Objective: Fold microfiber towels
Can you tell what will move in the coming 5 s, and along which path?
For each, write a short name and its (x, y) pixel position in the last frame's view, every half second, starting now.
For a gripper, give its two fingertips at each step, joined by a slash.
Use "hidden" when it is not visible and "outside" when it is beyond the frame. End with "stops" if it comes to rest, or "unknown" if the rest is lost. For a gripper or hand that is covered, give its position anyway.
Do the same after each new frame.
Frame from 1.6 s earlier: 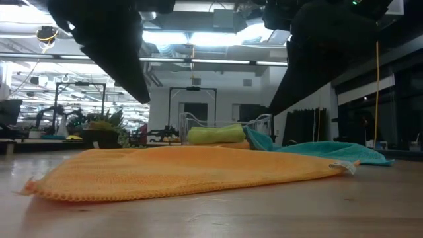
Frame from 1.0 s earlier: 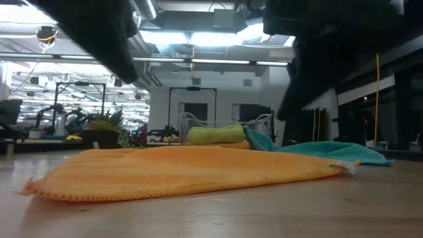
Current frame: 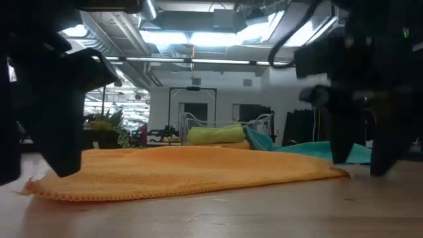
orange microfiber towel with tag: (183, 172) (183, 173) (183, 174) (184, 150) (186, 111) (188, 71) (234, 46) (203, 79) (199, 87) (196, 83) (206, 109)
left gripper: (5, 183)/(68, 175) (10, 195)/(62, 183) (14, 207)/(57, 192) outside outside outside outside outside outside outside (155, 1)/(159, 1)
right gripper: (339, 163)/(377, 176) (346, 167)/(377, 178) (353, 170)/(377, 180) outside outside outside outside outside outside outside (240, 26)/(245, 27)

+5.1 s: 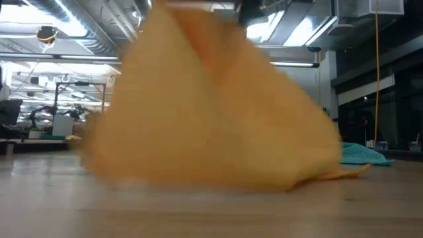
orange microfiber towel with tag: (208, 116) (195, 129) (190, 138) (190, 143) (190, 148) (191, 154) (192, 161) (192, 161) (192, 161) (182, 162) (132, 173)
left gripper: (155, 1)/(159, 1) (143, 54)/(147, 53) (128, 83)/(132, 82) (111, 97)/(115, 95) (93, 112)/(99, 108) (89, 114)/(97, 111) (89, 114)/(98, 112) (97, 120)/(104, 118) (100, 147)/(110, 144) (81, 158)/(89, 157) (55, 108)/(65, 108)
right gripper: (240, 26)/(245, 27) (236, 64)/(240, 65) (248, 91)/(252, 92) (270, 110)/(274, 112) (292, 130)/(297, 132) (303, 136)/(310, 139) (313, 140)/(322, 144) (325, 143)/(331, 147) (320, 143)/(326, 147) (328, 143)/(334, 147) (328, 143)/(334, 147)

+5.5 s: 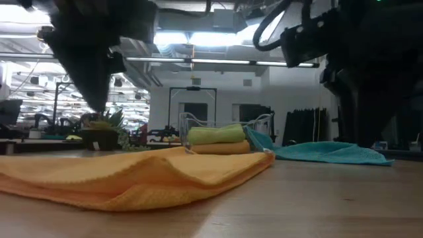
orange microfiber towel with tag: (124, 178) (124, 178) (127, 179) (135, 178) (144, 176) (149, 177) stops
left gripper: (97, 112)/(103, 111) (149, 134)/(159, 132) (175, 159)/(187, 157) (188, 164)/(195, 162) (184, 153)/(191, 151) (181, 131)/(189, 128) (177, 116)/(184, 113) (136, 101)/(144, 100) (110, 86)/(126, 89) (92, 47)/(109, 54) (75, 9)/(91, 18)
right gripper: (350, 145)/(365, 148) (374, 147)/(392, 151) (392, 148)/(412, 153) (393, 149)/(414, 153) (392, 148)/(412, 153) (390, 147)/(408, 151) (384, 146)/(400, 150) (361, 144)/(373, 147) (345, 141)/(362, 146) (332, 129)/(377, 145) (320, 117)/(391, 144)

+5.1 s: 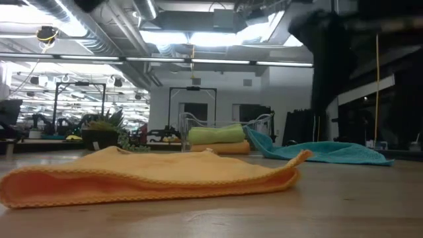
orange microfiber towel with tag: (149, 177) (149, 177) (149, 177) (149, 177) (149, 177) (151, 177) (157, 177) (163, 177) (173, 169) (197, 131) (221, 93)
left gripper: (71, 1)/(88, 11) (64, 50)/(94, 60) (56, 99)/(100, 108) (36, 135)/(85, 135) (16, 171)/(70, 162) (2, 201)/(57, 184) (10, 203)/(53, 188) (17, 206)/(48, 191) (24, 208)/(45, 194) outside outside
right gripper: (317, 115)/(394, 144) (292, 126)/(365, 149) (267, 138)/(335, 155) (272, 151)/(336, 170) (276, 164)/(336, 185) (281, 176)/(334, 197) (284, 177)/(323, 194) (287, 179)/(313, 192) (289, 180)/(304, 190) outside outside

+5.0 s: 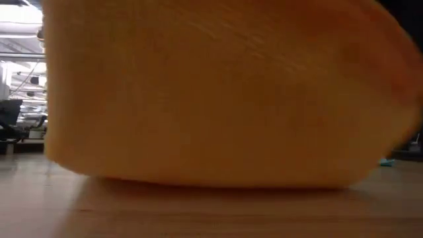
orange microfiber towel with tag: (221, 93) (208, 115) (194, 137) (183, 155) (183, 155) (183, 154) (182, 153) (182, 160) (182, 163) (175, 162) (163, 161)
left gripper: outside outside outside (105, 141)/(112, 139) (108, 141)/(114, 139) (104, 143)/(112, 140) (100, 143)/(107, 140) (101, 131)/(108, 127) (87, 127)/(98, 123) (76, 131)/(89, 126) (73, 131)/(87, 126)
right gripper: outside outside outside (233, 135)/(237, 138) (232, 138)/(236, 141) (231, 138)/(235, 141) (230, 137)/(235, 140) (228, 130)/(232, 141) (234, 119)/(239, 131) (235, 123)/(240, 132) (229, 136)/(233, 144)

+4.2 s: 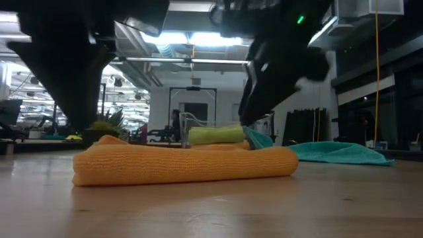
orange microfiber towel with tag: (182, 163) (170, 162) (158, 160) (150, 159) (151, 160) (161, 160) (200, 162) stops
left gripper: (78, 131)/(91, 126) (75, 131)/(88, 126) (72, 131)/(86, 126) (70, 131)/(84, 126) (68, 134)/(82, 130) (81, 150)/(90, 147) (135, 151)/(144, 148) (138, 115)/(153, 116) (141, 116)/(155, 118) (120, 150)/(143, 141) (119, 174)/(142, 155)
right gripper: (239, 116)/(244, 126) (233, 129)/(237, 137) (227, 142)/(230, 148) (233, 137)/(237, 141) (293, 86)/(301, 89) (359, 63)/(371, 64) (382, 54)/(390, 57) (381, 55)/(388, 58) (340, 71)/(360, 79) (268, 131)/(298, 143) (257, 147)/(286, 168)

